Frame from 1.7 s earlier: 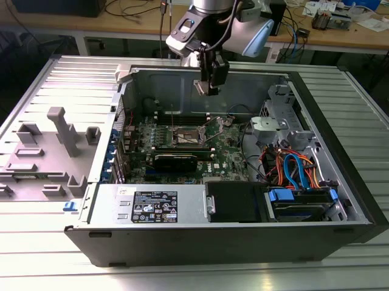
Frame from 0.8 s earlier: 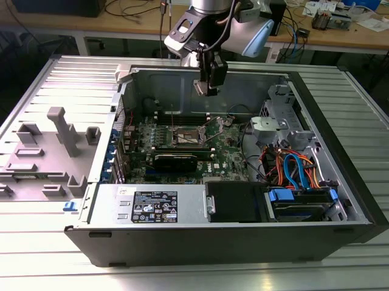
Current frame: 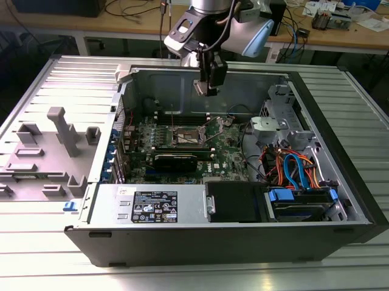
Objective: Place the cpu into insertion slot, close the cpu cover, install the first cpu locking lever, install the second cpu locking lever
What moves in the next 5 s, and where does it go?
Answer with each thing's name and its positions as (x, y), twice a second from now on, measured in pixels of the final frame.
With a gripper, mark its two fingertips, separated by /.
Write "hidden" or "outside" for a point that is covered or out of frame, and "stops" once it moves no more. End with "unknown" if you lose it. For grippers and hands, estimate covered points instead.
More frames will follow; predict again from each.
silver CPU chip: (207, 87) (205, 88) (203, 89) (202, 90) (202, 90) (201, 90) (201, 90) (196, 91) stops
gripper: (210, 94)/(205, 83) (209, 95)/(205, 84) (206, 96)/(202, 84) (204, 97)/(201, 85) (203, 97)/(200, 85) (203, 97)/(200, 85) (202, 97)/(199, 85) (197, 98)/(194, 86) stops

